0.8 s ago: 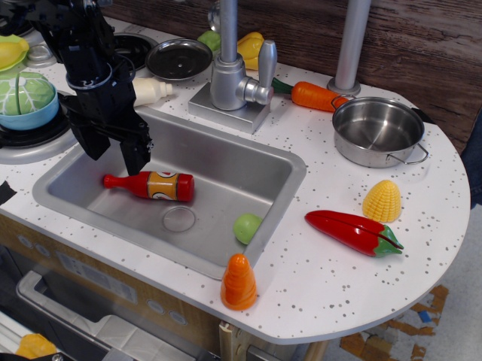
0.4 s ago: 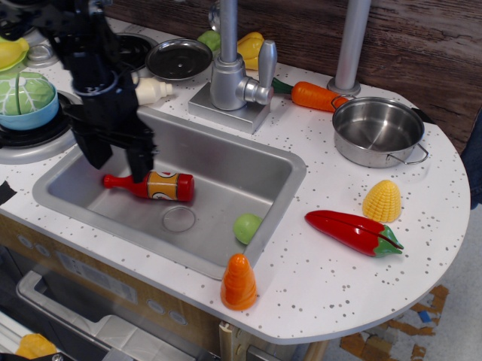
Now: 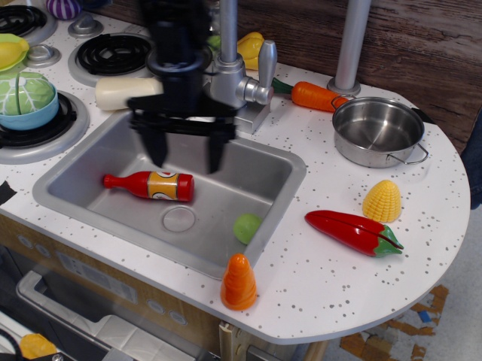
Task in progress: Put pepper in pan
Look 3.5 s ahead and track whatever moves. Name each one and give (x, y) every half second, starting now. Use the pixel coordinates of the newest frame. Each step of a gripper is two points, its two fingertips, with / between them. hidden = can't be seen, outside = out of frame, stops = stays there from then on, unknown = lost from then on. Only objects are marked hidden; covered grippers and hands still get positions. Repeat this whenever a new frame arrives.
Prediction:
red chili pepper with green stem: (355, 232) (355, 232) (355, 232) (352, 235) (348, 239) (352, 208) (359, 156) (365, 115)
black robot gripper: (160, 166)/(213, 173) (260, 192)/(313, 182) (333, 218)/(384, 196) (337, 242)/(383, 219) (330, 256)/(368, 238) (335, 223)/(368, 211) (342, 167)/(376, 160) (347, 123)/(382, 120)

